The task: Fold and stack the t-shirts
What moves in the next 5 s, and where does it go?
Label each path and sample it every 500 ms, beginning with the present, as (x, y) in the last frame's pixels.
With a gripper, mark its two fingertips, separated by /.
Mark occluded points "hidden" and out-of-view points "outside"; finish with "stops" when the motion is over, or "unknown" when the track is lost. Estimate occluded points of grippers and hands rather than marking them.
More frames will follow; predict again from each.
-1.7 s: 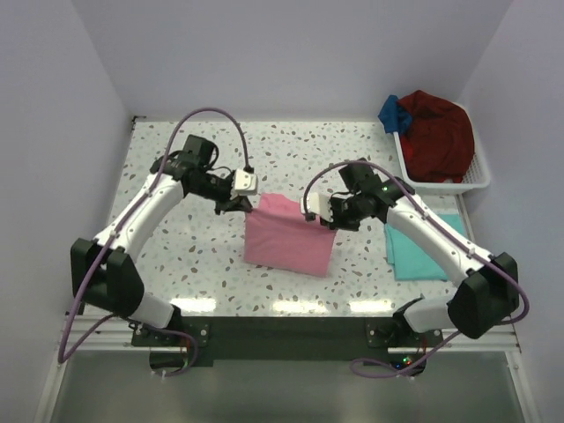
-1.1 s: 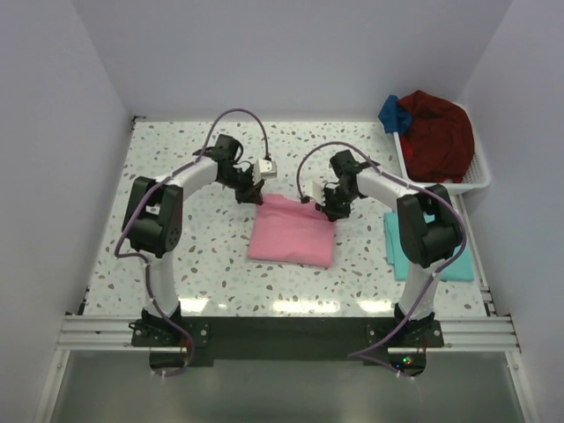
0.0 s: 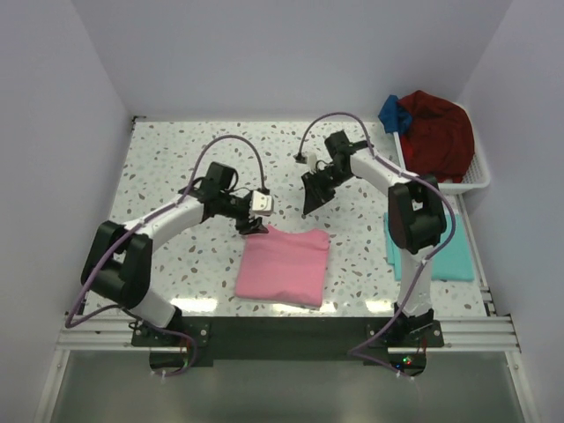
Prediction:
pink t-shirt: (283, 266) (283, 266) (283, 266) (283, 265) (284, 261) (285, 256) stops
robot's left gripper: (270, 215)/(269, 231) (289, 221)/(287, 235) (295, 237)/(294, 240) (293, 234)/(293, 234) (293, 228)/(293, 228) (294, 219)/(294, 219) (290, 234)/(290, 234) (289, 241)/(289, 241) (292, 230)/(292, 230) (294, 224)/(294, 224) (296, 218)/(296, 218)
robot's right gripper: (304, 213)/(305, 212) (284, 228)/(285, 228) (284, 231)/(285, 230) (284, 236)/(285, 236) (284, 237)/(285, 237) (284, 238)/(285, 238) (293, 218)/(296, 217) (302, 235)/(304, 234) (302, 242)/(303, 242) stops

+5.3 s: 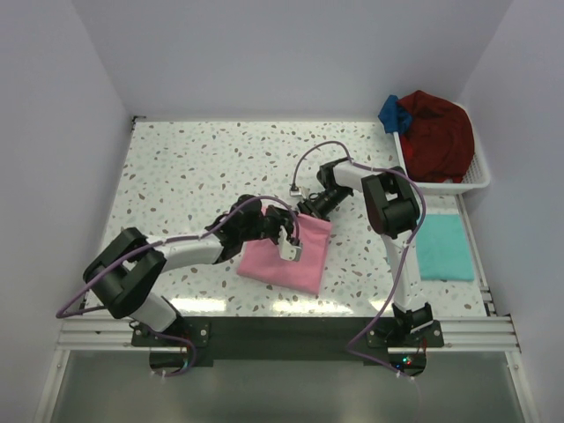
pink t-shirt: (287, 252) (288, 252) (289, 250) (289, 250) (289, 250) (289, 250) (285, 242) (286, 238) (292, 231) stops
robot's left gripper: (297, 213)/(297, 213) (292, 206)/(290, 220) (259, 197)/(261, 211) (263, 195)/(269, 202) (267, 201)/(272, 204) (273, 206)/(275, 206) (262, 192)/(262, 192) (256, 198)/(256, 198) (250, 191)/(256, 194) (265, 210)/(273, 220) (273, 254)/(279, 250)
robot's right gripper: (302, 244)/(303, 244) (306, 241)/(309, 240) (312, 210)/(320, 201) (330, 220)/(337, 214) (327, 229)/(332, 224) (325, 227)/(327, 225) (326, 223)/(326, 223) (326, 215)/(326, 215) (324, 204)/(329, 200) (305, 218)/(320, 210) (295, 255)/(308, 265)

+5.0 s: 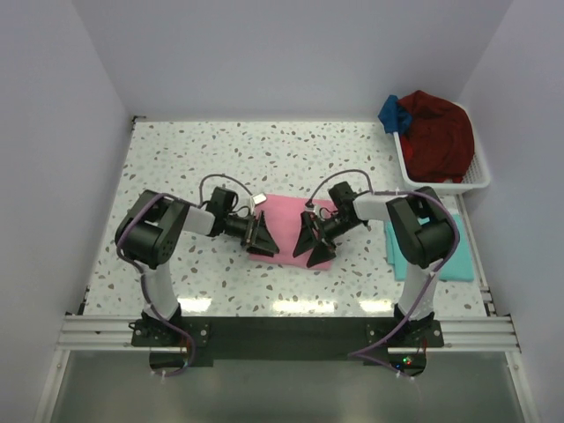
pink t-shirt: (293, 231) (297, 229) (297, 231) (300, 225) (300, 225) (300, 225) (300, 225) (307, 230) (313, 236) (346, 251) (377, 242)
robot's left gripper: (273, 254)/(279, 250) (270, 221)/(275, 223) (283, 198)/(288, 195) (262, 173)/(271, 176) (311, 244)/(309, 258) (334, 254)/(332, 261) (336, 247)/(336, 247) (340, 247)/(340, 247) (339, 247)/(339, 252) (307, 217)/(308, 245) (287, 225)/(289, 258)
robot's right gripper: (295, 255)/(308, 265) (306, 220)/(317, 223) (309, 201)/(321, 206) (319, 180)/(333, 181) (342, 207)/(365, 211) (356, 219)/(379, 228) (345, 228)/(363, 240) (326, 225)/(339, 239) (331, 232)/(332, 232) (362, 237)/(363, 237) (389, 225)/(391, 225)

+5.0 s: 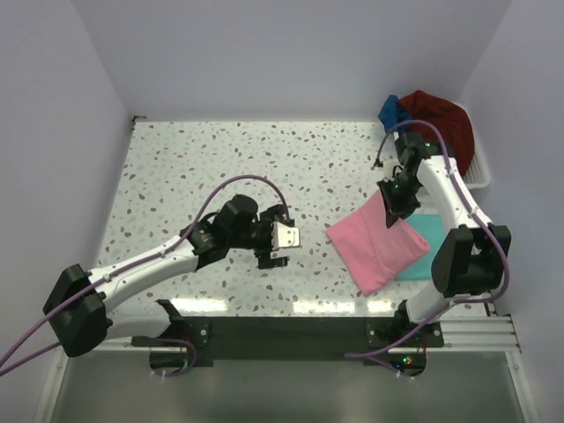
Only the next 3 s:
pink t-shirt: (377, 242) (402, 228) (409, 237) (416, 246) (422, 249) stops
robot's left gripper: (287, 225)/(289, 258) (280, 227)/(282, 261) (279, 227)/(281, 261) (279, 230)/(280, 262) (277, 229)/(278, 262) (255, 217)/(265, 245) (200, 185)/(221, 195)
robot's right gripper: (389, 225)/(391, 225) (409, 212)/(411, 211) (422, 212)/(424, 212) (435, 230)/(437, 229) (433, 241)/(448, 237) (451, 220)/(481, 209) (403, 184)/(430, 172)

